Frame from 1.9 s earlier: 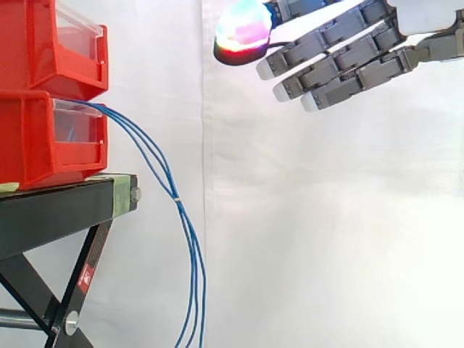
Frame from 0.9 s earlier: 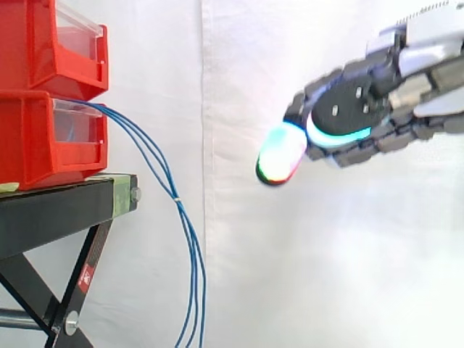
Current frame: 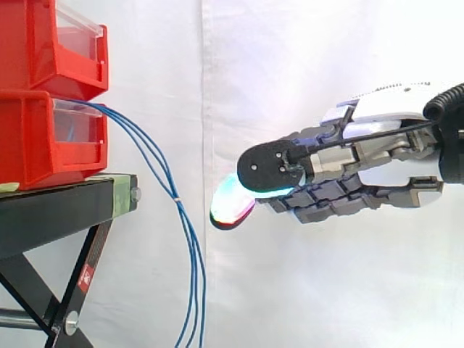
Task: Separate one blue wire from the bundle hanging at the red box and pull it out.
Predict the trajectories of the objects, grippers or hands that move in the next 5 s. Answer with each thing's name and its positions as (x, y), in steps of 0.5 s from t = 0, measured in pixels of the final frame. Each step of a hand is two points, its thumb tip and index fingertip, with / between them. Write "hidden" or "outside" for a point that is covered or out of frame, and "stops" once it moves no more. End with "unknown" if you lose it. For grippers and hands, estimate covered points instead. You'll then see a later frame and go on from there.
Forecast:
bundle of blue wires: (180, 206) (180, 206) (180, 206) (180, 206) (180, 206) (180, 206) (180, 206) (178, 206) (170, 207) (176, 207) (177, 206)
five-fingered robot hand: (252, 181)/(227, 210) (219, 194)/(201, 215) (193, 196)/(181, 216) (190, 187)/(181, 208) (193, 176)/(185, 199) (194, 177)/(186, 201) (186, 191)/(176, 217) (175, 183)/(167, 212) (151, 182)/(147, 208) (154, 196)/(154, 217) (160, 187)/(155, 215)

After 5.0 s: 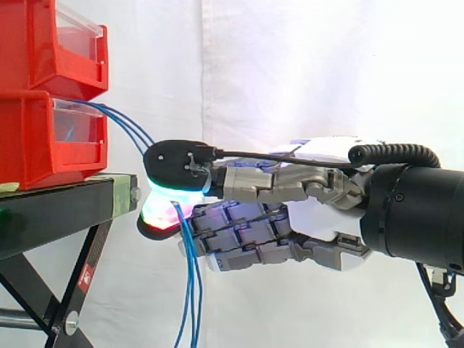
bundle of blue wires: (177, 206) (183, 206) (183, 207) (182, 206) (188, 204) (200, 202) (204, 202) (211, 206) (218, 213) (235, 201) (262, 165)
five-fingered robot hand: (160, 187)/(155, 215) (165, 190)/(160, 215) (169, 197)/(163, 220) (168, 192)/(159, 215) (173, 179)/(159, 202) (185, 171)/(164, 195) (189, 171)/(165, 196) (188, 174)/(166, 200) (187, 181)/(169, 210) (194, 169)/(180, 200) (207, 129)/(194, 160)

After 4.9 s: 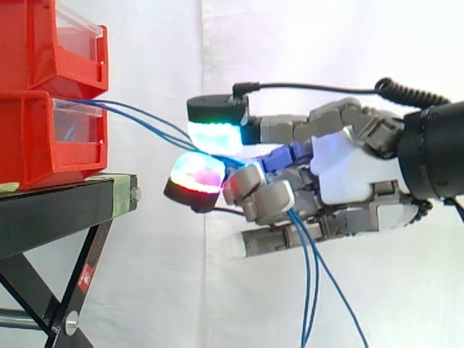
bundle of blue wires: (255, 174) (281, 139) (286, 138) (285, 138) (284, 138) (284, 140) (283, 140) stops
five-fingered robot hand: (204, 139)/(190, 170) (217, 100)/(204, 133) (217, 103)/(207, 133) (217, 102)/(207, 133) (217, 100)/(207, 133) (216, 110)/(208, 133) (216, 102)/(208, 133) (216, 96)/(208, 132) (215, 106)/(209, 133) (215, 113)/(209, 134) (215, 108)/(208, 133)

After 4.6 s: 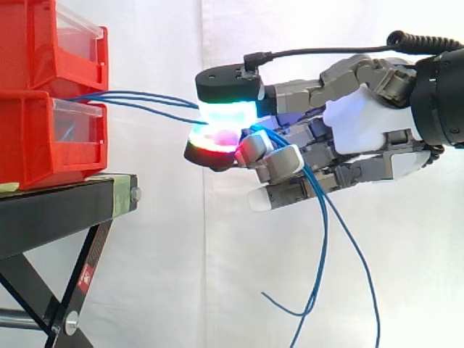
bundle of blue wires: (281, 141) (280, 141) (279, 141) (280, 141) (278, 136) (279, 130) (281, 121) (283, 132) (279, 148) (276, 141) (275, 130)
five-fingered robot hand: (215, 115)/(209, 134) (215, 106)/(208, 132) (215, 100)/(206, 130) (214, 104)/(206, 130) (210, 94)/(204, 123) (211, 84)/(202, 115) (212, 64)/(201, 102) (215, 79)/(207, 117) (217, 112)/(212, 141) (213, 92)/(207, 131) (213, 76)/(203, 116)

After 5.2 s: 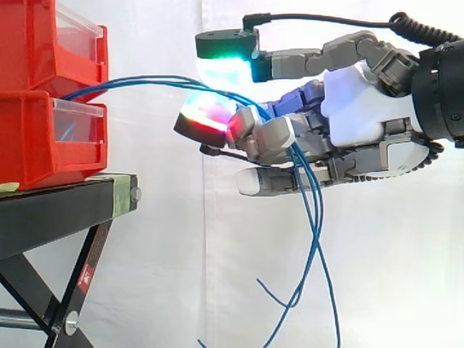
bundle of blue wires: (275, 125) (282, 124) (287, 124) (286, 120) (286, 119) (287, 121) (287, 122) stops
five-fingered robot hand: (213, 72)/(202, 109) (211, 74)/(201, 108) (209, 76)/(201, 107) (207, 67)/(196, 100) (214, 42)/(194, 98) (215, 45)/(196, 100) (213, 57)/(198, 103) (212, 69)/(200, 107) (212, 72)/(201, 108) stops

